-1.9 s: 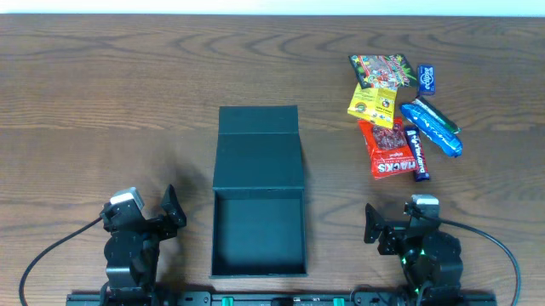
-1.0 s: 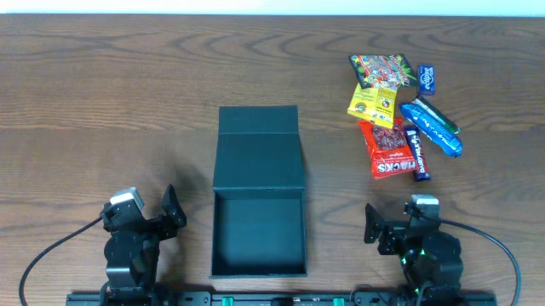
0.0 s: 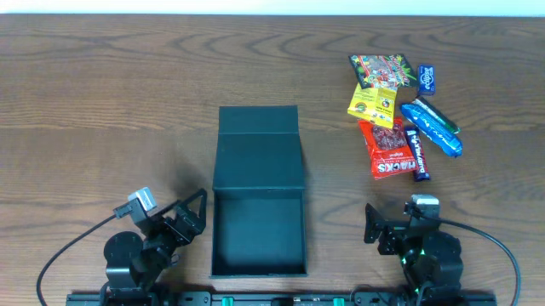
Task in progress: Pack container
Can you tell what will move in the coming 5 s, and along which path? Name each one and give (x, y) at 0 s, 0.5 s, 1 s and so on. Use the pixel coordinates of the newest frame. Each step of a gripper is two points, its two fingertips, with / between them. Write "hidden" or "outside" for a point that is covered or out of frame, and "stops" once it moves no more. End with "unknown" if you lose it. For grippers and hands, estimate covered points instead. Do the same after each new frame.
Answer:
dark green box with hinged lid: (259, 192) (259, 192) (258, 192) (256, 192) (255, 187) (267, 152) (277, 114) (278, 102) (278, 105) stops
robot's left gripper: (182, 202)/(205, 194) (185, 189)/(216, 189) (182, 192)/(224, 195) (192, 211)/(227, 212) (212, 210)/(213, 210) (228, 139)/(229, 139) (240, 77)/(241, 77) (244, 109)/(245, 109) (226, 117)/(256, 118) (223, 101)/(254, 102) (198, 82)/(239, 83)
robot's right gripper: (369, 206)/(409, 206) (369, 206)/(409, 206) (369, 206)/(410, 206) (369, 206)/(410, 206) (369, 206)/(410, 206) (369, 206)/(410, 206) (369, 206)/(410, 206) (369, 206)/(410, 206) (369, 206)/(410, 206) (369, 206)/(410, 206) (364, 196)/(400, 197)

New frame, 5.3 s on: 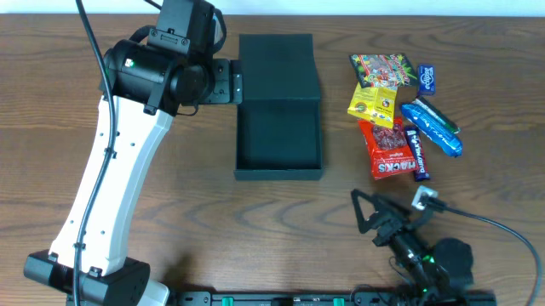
colourful Haribo bag: (382, 71) (382, 70) (382, 70) (381, 70) (381, 70) (380, 67) (379, 57) (362, 48) (325, 50) (318, 81) (295, 92)
robot's left gripper: (196, 82)/(241, 83) (189, 62)/(238, 62) (165, 62)/(214, 58) (150, 60)/(199, 56) (150, 53)/(200, 48) (150, 52)/(200, 48) (150, 53)/(200, 49) (149, 53)/(199, 48) (145, 53)/(195, 48) (144, 53)/(194, 48) (129, 57)/(180, 52)
robot's right gripper: (354, 194)/(372, 198) (378, 128)/(407, 134) (373, 50)/(402, 70) (396, 56)/(408, 88) (402, 58)/(408, 91) (407, 63)/(410, 83) (405, 67)/(405, 67) (393, 13)/(393, 13) (316, 33)/(316, 33) (322, 62)/(322, 62) (291, 85)/(291, 85)

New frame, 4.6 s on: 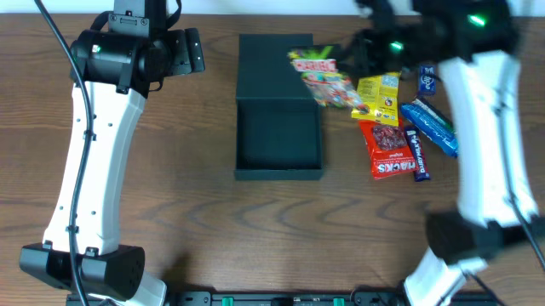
colourful Haribo bag: (326, 79) (287, 95) (262, 113) (266, 126) (281, 124) (278, 135) (275, 138) (272, 140) (268, 143) (265, 142) (261, 142)
robot's left gripper: (144, 53)/(194, 48) (122, 60)/(173, 54) (117, 62)/(168, 55) stops
robot's right gripper: (339, 64)/(339, 64) (280, 86)/(280, 86) (262, 109)/(262, 109) (271, 122)/(271, 122) (295, 115)/(295, 115) (293, 127)/(293, 127) (282, 135)/(284, 135) (286, 121)/(286, 121) (295, 150)/(295, 150) (292, 158)/(292, 158) (281, 161)/(281, 161)

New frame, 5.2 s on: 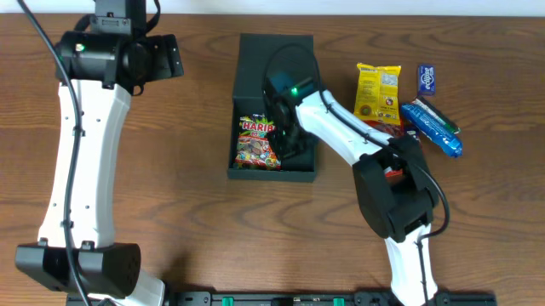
red Hacks bag: (387, 148) (387, 148) (387, 148) (387, 148) (387, 148) (386, 147) (384, 145) (383, 116) (295, 86) (273, 129) (259, 140)
yellow snack bag: (377, 94) (377, 94) (377, 94) (377, 94) (377, 94) (377, 93) (376, 89) (370, 76) stops
robot's left gripper: (119, 63)/(169, 56) (169, 128)/(207, 120) (197, 139)/(232, 129) (198, 139)/(234, 128) (199, 139)/(234, 128) (199, 139)/(234, 128) (199, 139)/(234, 128) (191, 138)/(226, 126) (182, 127)/(217, 115) (113, 111)/(148, 92) (102, 110)/(136, 90)
robot's right gripper: (286, 159)/(286, 159) (306, 115)/(306, 115) (390, 69)/(391, 69) (394, 112)/(403, 113) (397, 166)/(416, 177) (392, 163)/(405, 179) (398, 168)/(398, 168) (397, 102)/(397, 102) (322, 78)/(322, 78) (268, 126)/(268, 126) (264, 132)/(264, 132)

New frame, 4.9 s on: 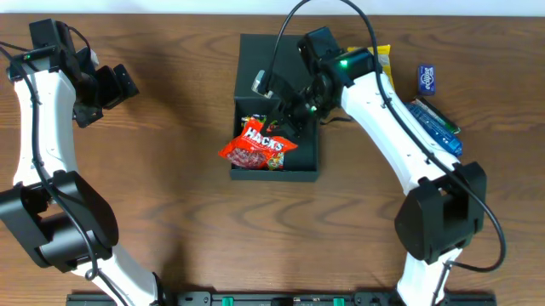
red Hacks bag: (256, 145) (272, 118) (271, 133) (271, 149) (268, 152) (263, 149) (255, 143) (259, 140) (270, 132) (272, 138) (271, 138)
robot's right gripper: (261, 135)/(261, 135) (276, 111)/(276, 111) (277, 138)/(277, 138) (263, 155)/(263, 155) (250, 141)/(250, 141) (259, 143)/(259, 143) (246, 132)/(246, 132) (244, 124)/(261, 99) (248, 81)/(274, 59) (290, 107)/(290, 107) (298, 141)/(298, 141)

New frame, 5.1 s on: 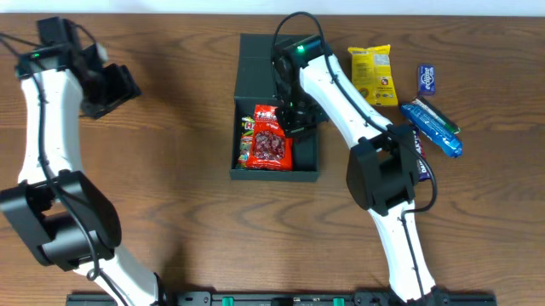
red Hacks bag: (271, 138) (271, 138) (272, 135) (267, 136) (267, 136) (266, 136) (263, 136) stops
robot's left gripper: (116, 102)/(140, 90) (211, 127)/(212, 127) (231, 133)/(232, 133) stops
robot's right gripper: (298, 143)/(298, 143) (297, 147)/(297, 147) (290, 145)/(290, 145) (269, 153)/(269, 153) (298, 132)/(298, 132) (298, 136)/(298, 136) (282, 137)/(282, 137) (280, 142)/(280, 142) (339, 45)/(339, 45) (391, 43)/(421, 55) (363, 50)/(395, 58)

